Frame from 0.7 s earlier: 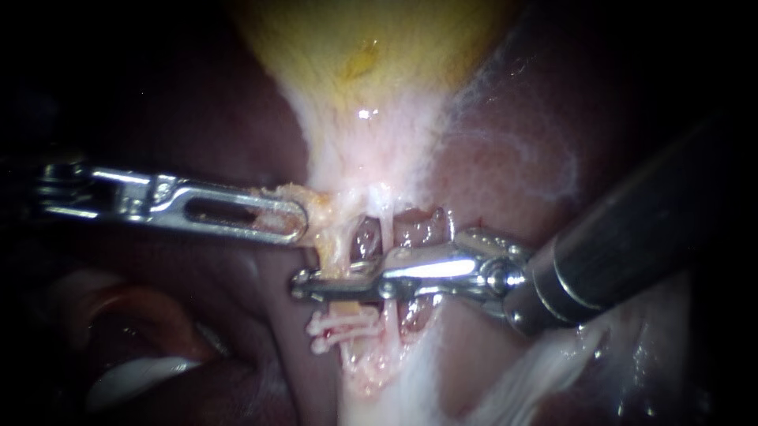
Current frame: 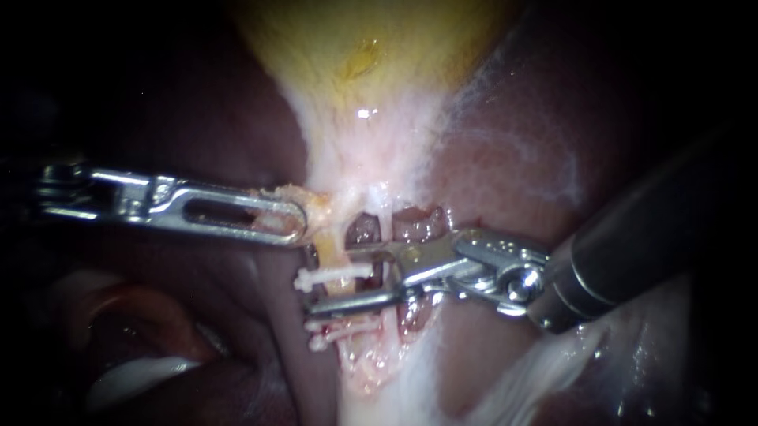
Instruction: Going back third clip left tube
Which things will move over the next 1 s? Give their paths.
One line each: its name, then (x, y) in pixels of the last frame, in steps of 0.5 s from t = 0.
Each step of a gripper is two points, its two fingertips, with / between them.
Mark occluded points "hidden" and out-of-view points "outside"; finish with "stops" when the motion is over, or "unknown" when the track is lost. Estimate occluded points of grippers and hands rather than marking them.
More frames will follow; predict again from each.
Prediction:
right gripper: (310, 254)/(307, 310) (370, 233)/(371, 298) (447, 208)/(452, 281)

